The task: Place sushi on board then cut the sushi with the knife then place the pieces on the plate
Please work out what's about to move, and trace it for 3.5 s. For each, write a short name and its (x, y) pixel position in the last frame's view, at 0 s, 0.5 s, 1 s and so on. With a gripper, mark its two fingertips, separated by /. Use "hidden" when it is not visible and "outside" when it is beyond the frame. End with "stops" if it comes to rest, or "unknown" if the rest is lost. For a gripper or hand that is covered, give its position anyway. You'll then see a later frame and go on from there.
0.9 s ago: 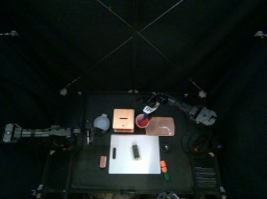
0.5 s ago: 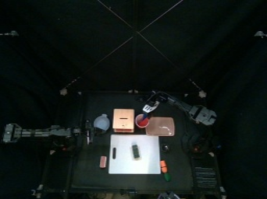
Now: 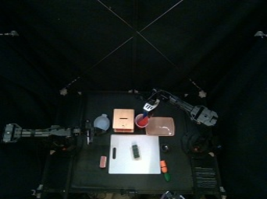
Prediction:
red knife with black handle: (146, 118) (149, 116) (153, 114) (150, 122) (145, 134) (142, 138) (141, 141) (139, 144)
left gripper: (105, 130)/(105, 132) (105, 130)/(105, 131) (105, 129)/(105, 131) (106, 129)/(106, 130) (107, 128)/(107, 130) (112, 131)/(112, 135) (119, 135)/(119, 141) (126, 138)/(126, 147)
right gripper: (150, 115)/(148, 113) (155, 115)/(153, 112) (161, 115)/(159, 112) (158, 124)/(157, 121) (153, 135)/(153, 133) (151, 139)/(151, 137) (149, 142)/(149, 139) (147, 144)/(147, 142)

